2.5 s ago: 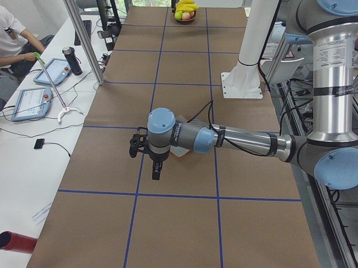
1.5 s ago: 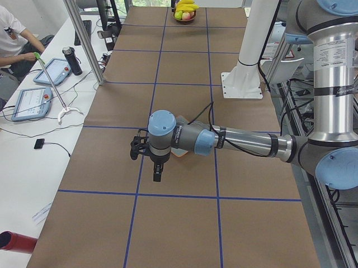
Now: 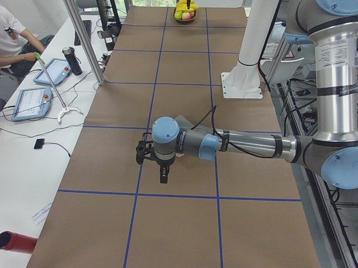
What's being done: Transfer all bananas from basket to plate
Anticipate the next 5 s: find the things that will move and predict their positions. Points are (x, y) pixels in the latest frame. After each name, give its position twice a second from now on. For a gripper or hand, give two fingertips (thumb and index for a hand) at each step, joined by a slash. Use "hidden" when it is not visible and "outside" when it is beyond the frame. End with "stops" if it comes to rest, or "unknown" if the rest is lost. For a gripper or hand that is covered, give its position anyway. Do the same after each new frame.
yellow banana: (187, 7) (187, 7) (187, 7) (187, 7) (187, 7) (187, 7) (186, 7) (185, 7) (183, 6) (176, 8) (168, 10)
robot's left gripper: (164, 179)/(166, 160) (164, 179)/(166, 159) (164, 178)/(166, 159) (164, 178)/(166, 159) (164, 178)/(166, 159) (166, 178)/(168, 158) (169, 177)/(171, 158) (170, 177)/(172, 157) (170, 177)/(172, 157) (168, 175)/(170, 156) (149, 159)/(152, 141)
robot's right gripper: (189, 9)/(190, 2) (192, 10)/(193, 3) (193, 11)/(193, 4) (192, 11)/(193, 5) (192, 12)/(193, 6) (192, 12)/(193, 7) (192, 11)/(192, 8) (190, 11)/(190, 8) (188, 9)/(188, 7) (184, 8)/(185, 5) (176, 11)/(176, 9)

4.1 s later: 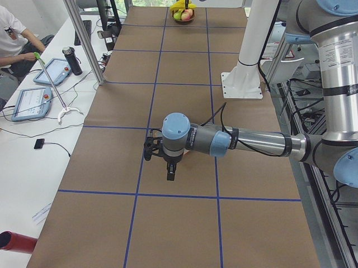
yellow banana: (182, 6) (174, 8) (167, 11) (165, 23) (163, 35) (163, 44) (167, 46) (168, 47) (169, 48) (170, 51) (171, 54)
robot's left gripper: (170, 177)/(172, 157) (164, 173)/(167, 154) (143, 150)/(145, 131) (138, 110)/(138, 94) (136, 91)/(135, 77) (145, 78)/(142, 64) (159, 61)/(153, 48) (167, 55)/(160, 42) (169, 53)/(163, 41) (168, 50)/(165, 44) (168, 54)/(165, 49)
robot's right gripper: (187, 9)/(188, 6) (183, 8)/(183, 5) (173, 13)/(173, 12) (165, 30)/(165, 28) (170, 41)/(170, 40) (176, 45)/(176, 45) (179, 48)/(179, 47) (180, 49)/(180, 49) (180, 48)/(180, 48) (181, 48)/(181, 48) (182, 44)/(181, 46)

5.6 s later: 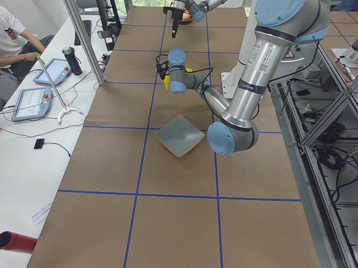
yellow banana: (176, 75) (181, 88) (185, 99) (187, 109) (188, 118) (187, 124) (185, 130) (183, 133) (181, 135) stops
human hand on the right: (44, 52)/(45, 54) (44, 52)/(45, 54) (44, 52)/(45, 54) (43, 50)/(45, 53) (43, 49)/(45, 52) (43, 49)/(46, 50) (43, 48)/(46, 49) (42, 47)/(45, 48) (40, 45)/(43, 47) (39, 45)/(42, 47) outside
robot's left gripper: (176, 76)/(174, 71) (183, 89)/(181, 84) (184, 106)/(183, 102) (186, 118)/(185, 114) (187, 122)/(186, 118) (185, 129)/(184, 126) (183, 133)/(183, 130) (180, 135)/(179, 131) (177, 131)/(175, 123) (173, 118)/(172, 108) (173, 115)/(172, 106)
robot's right gripper: (173, 37)/(174, 38) (169, 38)/(171, 38) (168, 39)/(170, 39) (168, 39)/(170, 39) (167, 39)/(169, 39) (167, 39)/(169, 39) (167, 39)/(169, 39) (166, 39)/(168, 39) (166, 38)/(169, 37) (168, 28)/(170, 27) (175, 17)/(177, 13)

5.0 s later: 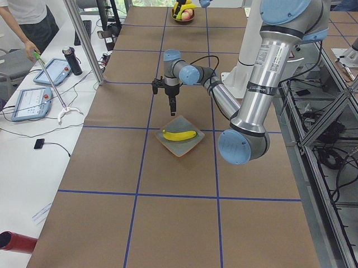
yellow banana: (183, 3) (183, 3) (183, 3) (183, 3) (183, 3) (183, 3) (183, 3) (181, 3) (173, 4) (165, 8) (159, 27)
green-handled reacher tool: (55, 89) (38, 60) (22, 32) hidden hidden hidden hidden hidden hidden hidden hidden
human hand on the left: (39, 52)/(35, 59) (34, 30)/(31, 35) (29, 8)/(27, 13) outside outside outside outside outside outside outside outside
robot's left gripper: (173, 115)/(172, 106) (173, 115)/(172, 106) (173, 115)/(171, 106) (172, 115)/(171, 106) (172, 116)/(171, 106) (172, 116)/(171, 107) (172, 116)/(171, 107) (172, 117)/(170, 108) (170, 111)/(169, 102) (163, 97)/(161, 85) (168, 77)/(165, 64)
robot's right gripper: (175, 18)/(176, 14) (183, 9)/(183, 4) (191, 6)/(191, 2) (194, 8)/(194, 3) (194, 8)/(194, 4) (193, 9)/(193, 4) (192, 8)/(192, 6) (189, 6)/(189, 4) (182, 2)/(182, 0) (170, 9)/(170, 8) (161, 27)/(161, 26)

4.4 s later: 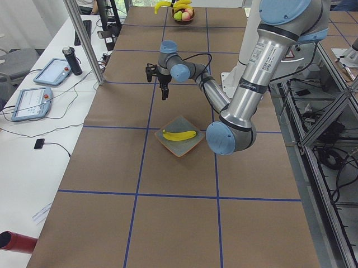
yellow banana: (166, 5) (160, 24) (155, 42) (163, 56) (165, 56) (168, 56) (170, 56) (171, 55) (172, 63) (173, 73) (176, 88)
robot's left gripper: (164, 100)/(162, 89) (166, 81)/(163, 68) (172, 65)/(169, 52) (173, 58)/(169, 45) (172, 58)/(168, 45) (170, 59)/(165, 47) (169, 61)/(165, 50) (168, 59)/(165, 53) (167, 59)/(166, 54) (170, 69)/(168, 64) (173, 90)/(172, 85)
robot's right gripper: (172, 7)/(172, 5) (162, 22)/(162, 21) (163, 45)/(163, 44) (171, 58)/(171, 58) (175, 57)/(175, 57) (178, 57)/(178, 57) (181, 57)/(181, 57) (182, 57)/(181, 56) (182, 55)/(181, 54) (179, 48)/(178, 47) (172, 49)/(173, 46)

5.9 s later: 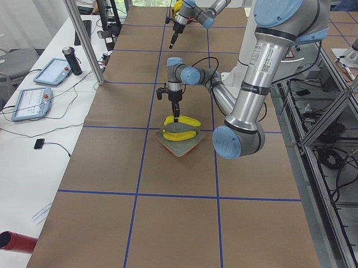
yellow banana: (182, 120) (182, 126) (181, 131) stops
robot's left gripper: (176, 122)/(176, 119) (175, 125)/(174, 123) (175, 126)/(173, 120) (172, 121)/(170, 115) (168, 115)/(166, 108) (167, 107)/(166, 99) (168, 104)/(166, 96) stops
robot's right gripper: (170, 48)/(172, 46) (170, 49)/(172, 46) (170, 48)/(171, 45) (169, 47)/(170, 45) (167, 46)/(168, 43) (160, 39)/(163, 36) (157, 28)/(160, 24) (168, 12)/(169, 7) (181, 3)/outside (188, 1)/outside (187, 1)/outside

